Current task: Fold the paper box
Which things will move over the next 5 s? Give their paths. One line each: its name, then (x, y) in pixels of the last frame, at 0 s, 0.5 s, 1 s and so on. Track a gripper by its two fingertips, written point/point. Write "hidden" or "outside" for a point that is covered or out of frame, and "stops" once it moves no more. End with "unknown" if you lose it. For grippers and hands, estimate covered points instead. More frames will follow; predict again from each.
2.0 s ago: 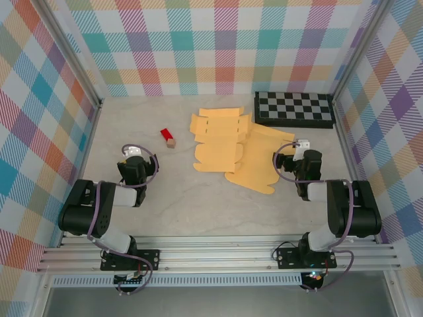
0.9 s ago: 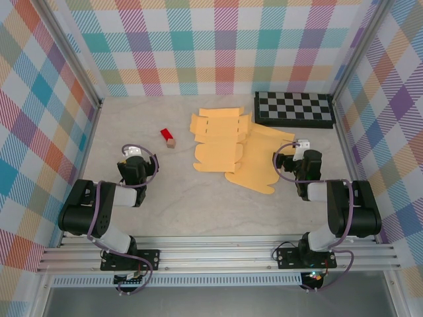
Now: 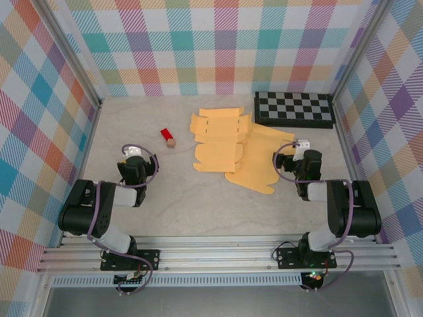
yellow paper box blank: (219, 139) (219, 139) (219, 139) (219, 139) (219, 139) (222, 142) (234, 153) (246, 163) (236, 166) (221, 167) (206, 168)
yellow paper box blank: (259, 157) (259, 157) (259, 157) (259, 157) (259, 157) (262, 159) (274, 172) (285, 184) stops
robot's left gripper: (128, 160)/(150, 156) (130, 158)/(153, 155) (99, 173)/(116, 156) (133, 163)/(152, 148) (160, 149)/(182, 140) (164, 157)/(186, 149) (165, 166)/(186, 158) (192, 158)/(211, 153) (220, 148)/(230, 147) (219, 134)/(219, 134) (184, 148)/(185, 148)
robot's right gripper: (277, 152)/(299, 152) (277, 152)/(299, 152) (277, 152)/(299, 152) (277, 152)/(299, 152) (253, 116)/(275, 119) (228, 156)/(249, 157) (245, 177)/(267, 178) (255, 173)/(279, 175) (255, 167)/(279, 168) (250, 144)/(272, 136) (228, 142)/(233, 124)

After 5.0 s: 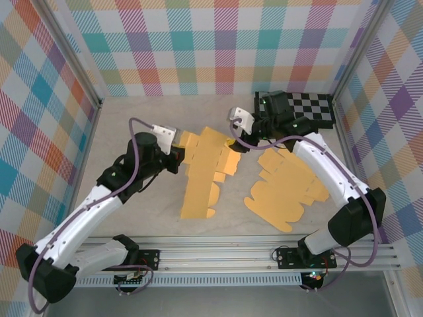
yellow paper box blank: (206, 168) (206, 171) (205, 173) (207, 173) (217, 173) (220, 177) (222, 179) (222, 181) (221, 182) stops
robot's left gripper: (184, 148)/(185, 148) (181, 156)/(181, 156) (179, 155)/(180, 156) (157, 149)/(169, 151) (178, 130)/(191, 138) (199, 135)/(206, 144) (209, 142)/(215, 152) (214, 148)/(217, 152) (176, 155)/(187, 158) (167, 184)/(177, 183) (181, 180)/(189, 180)
robot's right gripper: (228, 142)/(232, 125) (219, 148)/(219, 133) (224, 147)/(224, 141) (230, 144)/(230, 144) (235, 146)/(235, 146) (237, 148)/(237, 148) (237, 150)/(237, 150) (236, 153)/(236, 152) (238, 152)/(238, 152) (236, 155)/(236, 155) (235, 156)/(235, 156)

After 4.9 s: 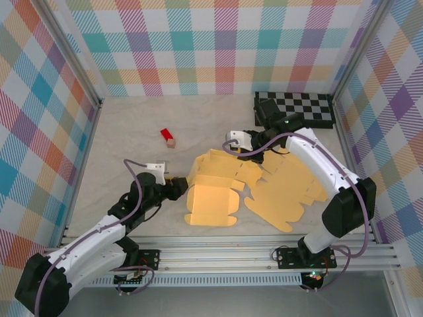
yellow paper box blank: (219, 185) (220, 183) (221, 181) (227, 190) (229, 189) (224, 178) (225, 181) stops
robot's left gripper: (178, 178)/(187, 179) (188, 179)/(196, 180) (188, 174)/(197, 175) (176, 168)/(189, 170) (179, 180)/(190, 182) (182, 169)/(194, 172) (186, 171)/(198, 176) (194, 171)/(204, 176) (199, 173)/(210, 178) (199, 171)/(210, 174) (200, 170)/(212, 173)
robot's right gripper: (236, 156)/(235, 156) (235, 155)/(235, 155) (237, 153)/(237, 153) (238, 162)/(238, 162) (234, 164)/(234, 164) (224, 146)/(224, 146) (226, 153)/(226, 153) stops

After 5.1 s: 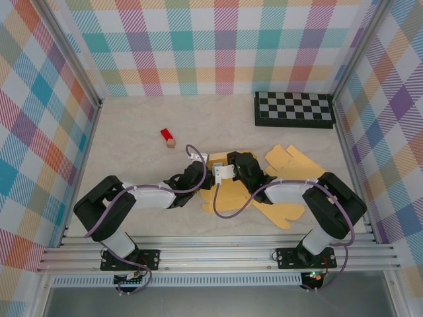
yellow paper box blank: (226, 183) (224, 183) (222, 183) (221, 182) (220, 182) (220, 182) (220, 182) (219, 181) stops
robot's left gripper: (200, 169)/(213, 172) (202, 169)/(208, 170) (203, 165)/(204, 166) (200, 164)/(201, 164) (200, 164)/(202, 164) (193, 170)/(201, 173) (191, 171)/(200, 173) (201, 160)/(202, 160) (200, 164)/(200, 164) (197, 164)/(198, 164) (196, 165)/(197, 165)
robot's right gripper: (229, 155)/(229, 155) (229, 157)/(229, 157) (231, 159)/(231, 159) (238, 149)/(242, 141) (228, 158)/(232, 153) (228, 158)/(232, 153) (229, 157)/(233, 153) (228, 158)/(233, 153) (229, 157)/(233, 153) (230, 145)/(239, 144) (228, 159)/(238, 160)

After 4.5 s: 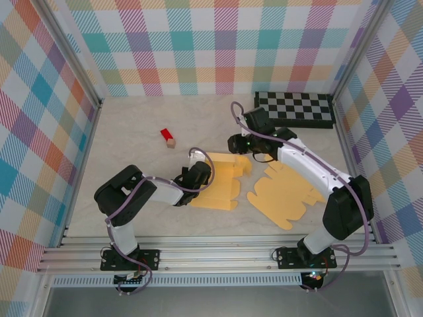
robot's right gripper: (231, 145)/(239, 144) (228, 159)/(238, 160) (224, 157)/(230, 159) (228, 158)/(231, 159) (234, 156)/(240, 157) (242, 157)/(247, 159) (235, 156)/(239, 158) (227, 162)/(229, 163) (227, 166)/(228, 167) (231, 163)/(234, 164) (251, 144)/(257, 141)

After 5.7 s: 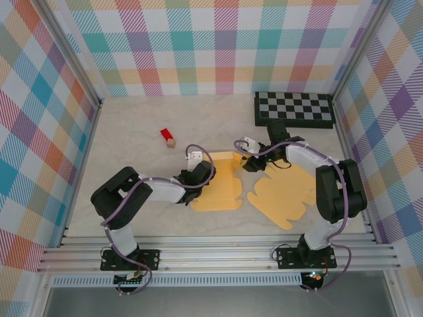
yellow paper box blank: (217, 180) (217, 179) (218, 178) (219, 178) (219, 177) (221, 175) (223, 172) (224, 172) (223, 173) (219, 176) (219, 176)
robot's right gripper: (241, 166)/(242, 159) (235, 163)/(237, 157) (233, 163)/(236, 157) (229, 162)/(234, 157) (233, 161)/(237, 156) (230, 160)/(235, 156) (232, 156)/(236, 154) (235, 154)/(236, 154) (234, 151)/(239, 149) (244, 142)/(257, 135) (234, 159)/(244, 154)

